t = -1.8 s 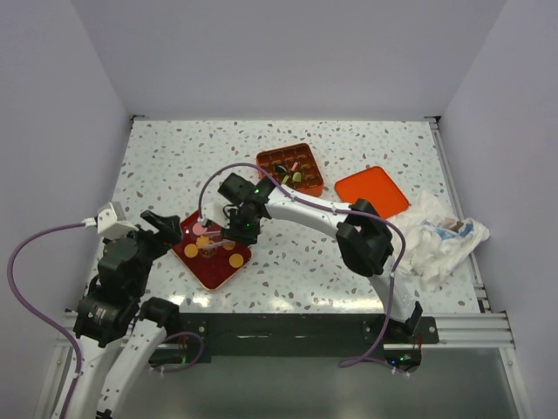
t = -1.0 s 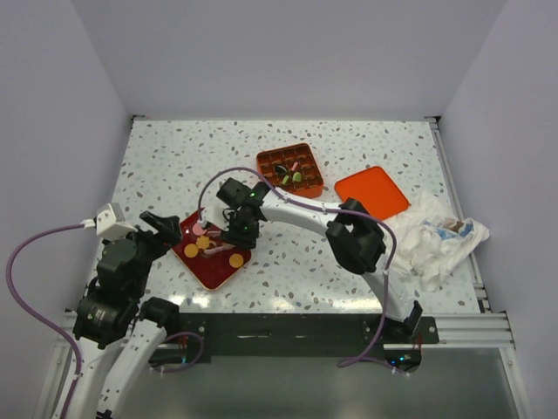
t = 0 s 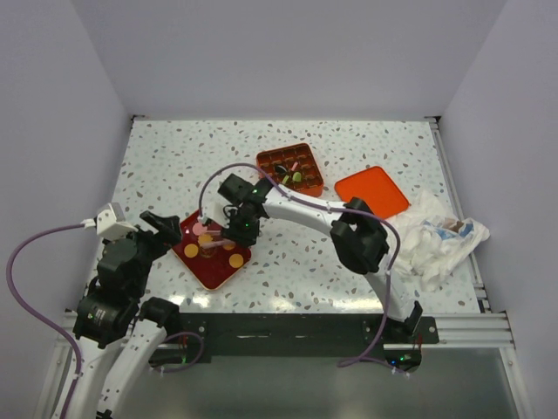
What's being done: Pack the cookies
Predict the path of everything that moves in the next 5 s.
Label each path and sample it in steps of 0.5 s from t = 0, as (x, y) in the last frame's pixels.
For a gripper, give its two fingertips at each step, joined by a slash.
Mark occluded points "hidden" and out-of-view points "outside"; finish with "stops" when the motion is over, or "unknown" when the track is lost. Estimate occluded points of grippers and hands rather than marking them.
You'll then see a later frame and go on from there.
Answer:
flower-shaped orange cookie: (205, 239) (262, 162) (292, 149) (291, 150) (291, 155) stops
robot's right gripper: (245, 245)/(245, 237) (291, 187)/(294, 180) (320, 171)/(325, 165) (319, 172)/(324, 167) (319, 175)/(323, 170) (318, 175)/(324, 168) (317, 168)/(322, 162) (317, 173)/(323, 167) (317, 174)/(322, 169) (316, 171)/(319, 167) (314, 168)/(317, 164)

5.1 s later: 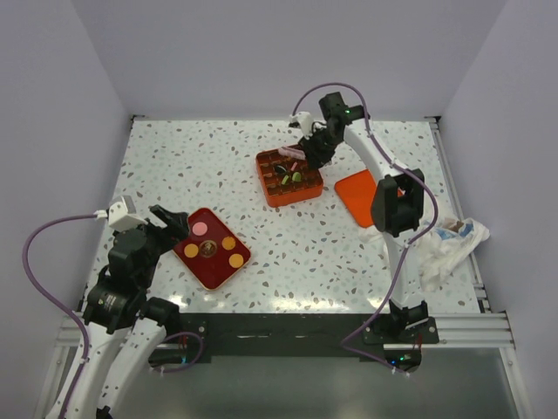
round pink cookie: (200, 229) (200, 229) (200, 229) (200, 229) (199, 229) (198, 229) (197, 229) (198, 229) (224, 201) (259, 162) (264, 162)
robot's left gripper: (160, 226)/(184, 213) (157, 228)/(182, 214) (152, 232)/(176, 218) (151, 233)/(175, 219) (151, 232)/(175, 218) (151, 232)/(175, 218) (151, 232)/(175, 218) (150, 233)/(174, 219) (150, 233)/(175, 219) (152, 230)/(176, 216) (155, 230)/(179, 216)
robot's right gripper: (309, 170)/(311, 166) (261, 239)/(260, 233) (243, 242)/(243, 233) (239, 241)/(240, 230) (235, 238)/(236, 227) (235, 239)/(236, 228) (234, 237)/(235, 229) (235, 238)/(236, 229) (239, 228)/(240, 219) (287, 182)/(290, 174) (302, 176)/(305, 169)

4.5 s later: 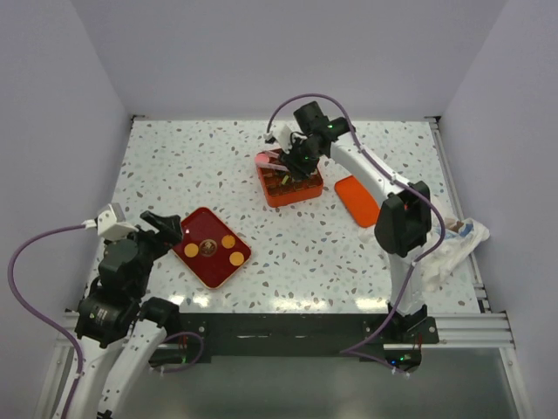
round pink cookie: (262, 159) (264, 163) (266, 166) (269, 170) stops
robot's right gripper: (295, 178)/(298, 171) (302, 178)/(305, 171) (302, 183)/(305, 176) (301, 184)/(304, 177) (301, 183)/(304, 175) (300, 179)/(304, 173) (311, 181)/(313, 177) (311, 182)/(313, 178) (308, 182)/(310, 179) stops

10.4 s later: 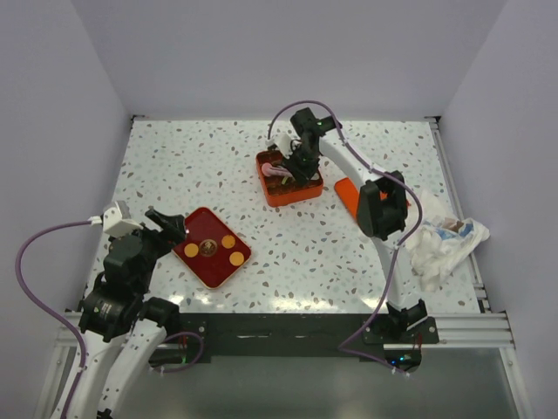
round orange cookie: (191, 251) (191, 251) (191, 251) (191, 251) (191, 251) (191, 251) (190, 251) (195, 252) (219, 207) (265, 174) (270, 177)
robot's right gripper: (301, 185)/(303, 181) (301, 185)/(303, 182) (297, 185)/(298, 181) (249, 254)/(247, 249) (238, 247)/(237, 238) (234, 251)/(233, 240) (230, 251)/(229, 242) (233, 251)/(232, 242) (256, 214)/(256, 205) (300, 186)/(302, 178) (309, 191)/(312, 184)

